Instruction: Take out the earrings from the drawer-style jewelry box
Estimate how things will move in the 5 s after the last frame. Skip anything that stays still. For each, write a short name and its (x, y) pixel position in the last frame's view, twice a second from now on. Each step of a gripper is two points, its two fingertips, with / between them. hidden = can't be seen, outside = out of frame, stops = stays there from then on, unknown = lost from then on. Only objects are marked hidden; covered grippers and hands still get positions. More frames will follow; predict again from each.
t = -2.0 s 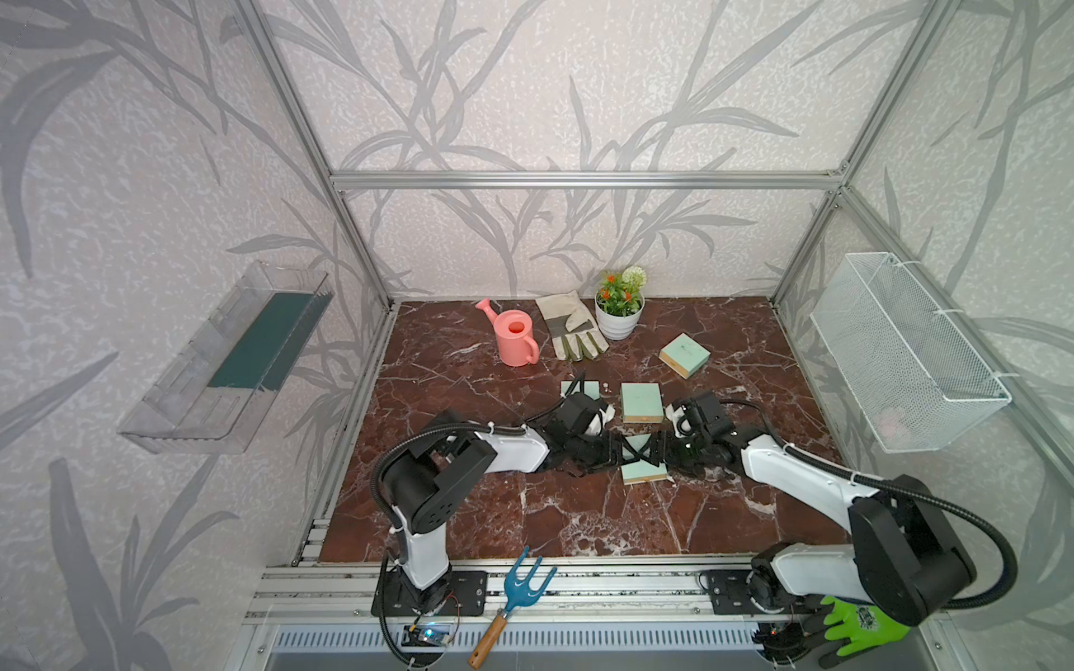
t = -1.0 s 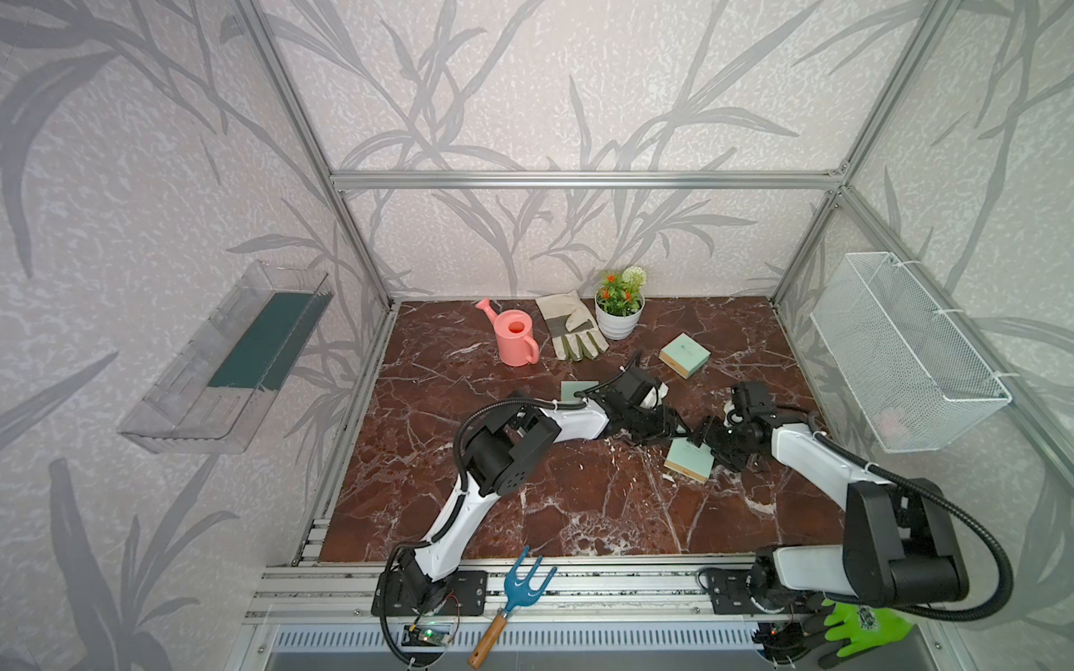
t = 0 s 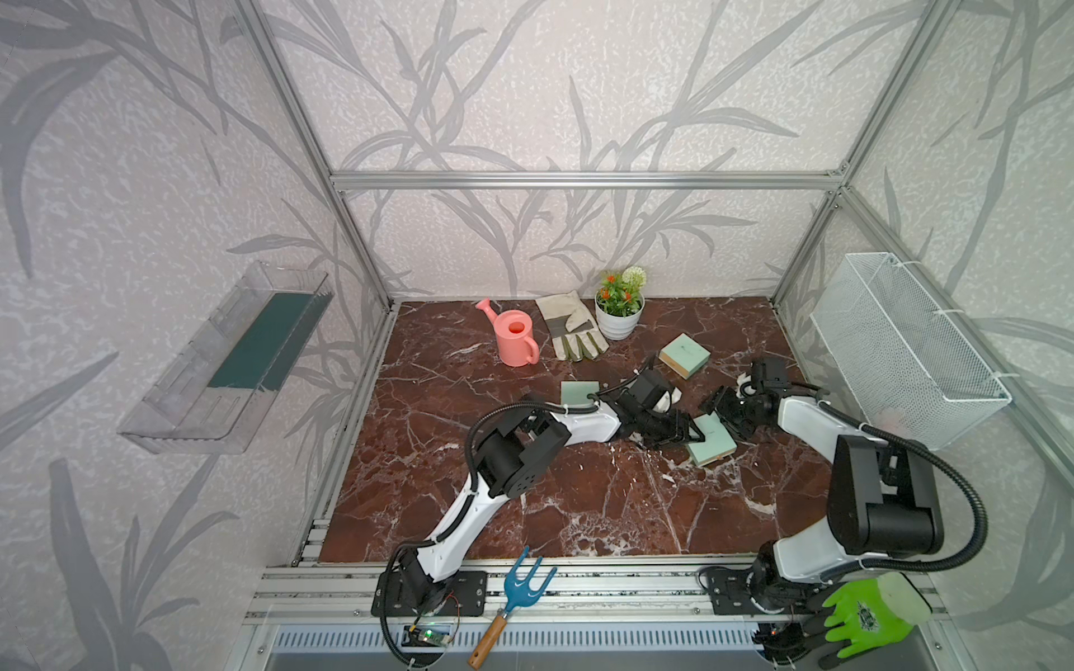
mint green jewelry box: (710, 440) (708, 440) (706, 440) (705, 440) (703, 440) (703, 440) (702, 435) (699, 427) (696, 419) (693, 406) (691, 401)
robot's left gripper: (686, 445)/(705, 440) (685, 446)/(704, 440) (678, 442)/(698, 436) (669, 438)/(688, 433) (625, 434)/(647, 429) (612, 437)/(634, 433) (602, 436)/(627, 434) stops
robot's right gripper: (698, 406)/(718, 424) (698, 405)/(718, 424) (698, 403)/(719, 423) (721, 397)/(746, 418) (701, 457)/(721, 489) (705, 444)/(714, 470) (699, 438)/(705, 461) (697, 432)/(702, 453) (693, 423)/(697, 442) (686, 410)/(691, 428) (683, 402)/(688, 421)

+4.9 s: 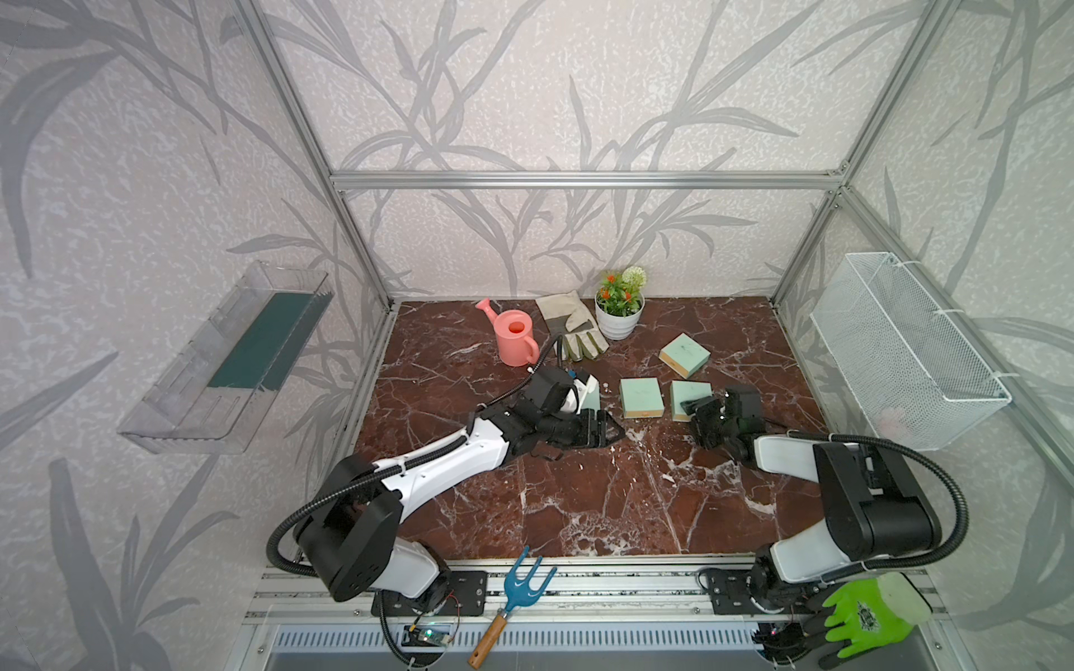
mint green jewelry box: (685, 356) (685, 356) (685, 356) (685, 356) (682, 355) (673, 353) (659, 354) stops
robot's left gripper: (598, 436)/(623, 434) (598, 436)/(623, 434) (595, 431)/(623, 429) (634, 359)/(669, 361) (636, 352)/(664, 354) (629, 339)/(657, 343) (628, 348)/(653, 347) (632, 347)/(653, 344) stops
robot's right gripper: (683, 403)/(689, 422) (685, 394)/(694, 419) (699, 356)/(723, 386) (704, 360)/(729, 389) (692, 343)/(711, 368) (672, 332)/(691, 351) (655, 337)/(675, 354) stops

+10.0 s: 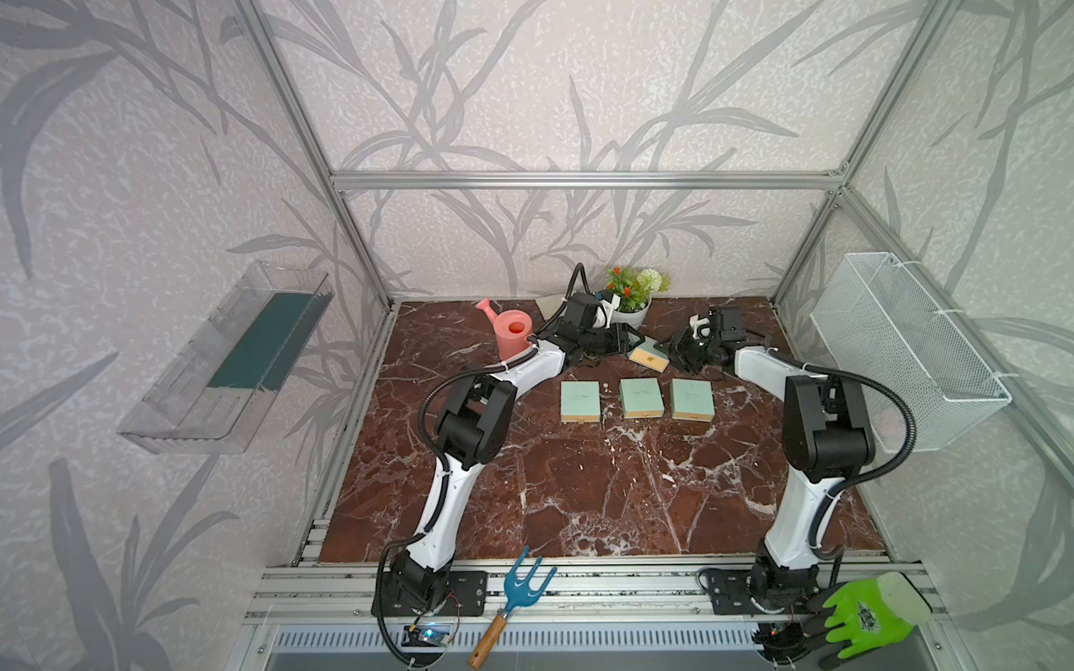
mint green jewelry box: (649, 354) (653, 362) (646, 382) (636, 450) (645, 486) (643, 485) (636, 484) (625, 482) (613, 479) (605, 478) (604, 477)
robot's left gripper: (632, 342)/(646, 339) (633, 351)/(648, 349) (624, 375)/(641, 375) (618, 469)/(637, 475) (617, 465)/(637, 473) (596, 465)/(631, 476) (576, 468)/(604, 464) (561, 455)/(591, 457) (596, 475)/(606, 478) stops
robot's right gripper: (653, 344)/(660, 354) (655, 353)/(662, 363) (651, 377)/(661, 386) (633, 425)/(643, 430) (641, 458)/(655, 465) (657, 478)/(683, 492) (638, 479)/(662, 491) (613, 460)/(634, 469) (630, 478)/(641, 484) (627, 483)/(632, 486) (625, 482)/(626, 482)

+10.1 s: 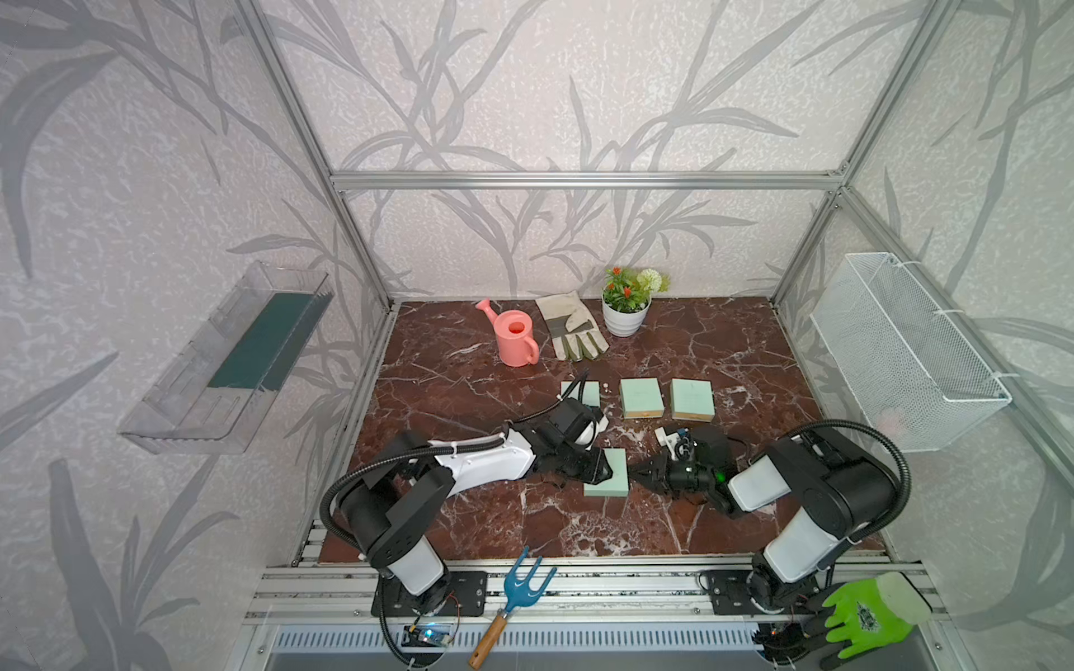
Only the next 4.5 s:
robot's left gripper: (602, 474)/(611, 475) (602, 473)/(611, 475) (602, 472)/(611, 474) (603, 471)/(612, 473) (603, 471)/(612, 473) (603, 471)/(612, 473) (603, 471)/(613, 473) (585, 454)/(596, 453) (563, 439)/(585, 437) (560, 445)/(583, 442)
robot's right gripper: (626, 472)/(628, 474) (627, 469)/(627, 469) (633, 468)/(633, 468) (644, 470)/(645, 470) (662, 471)/(663, 471) (668, 477)/(668, 477) (673, 455)/(684, 461) (648, 469)/(662, 467) (648, 479)/(659, 476) (647, 482)/(656, 480)

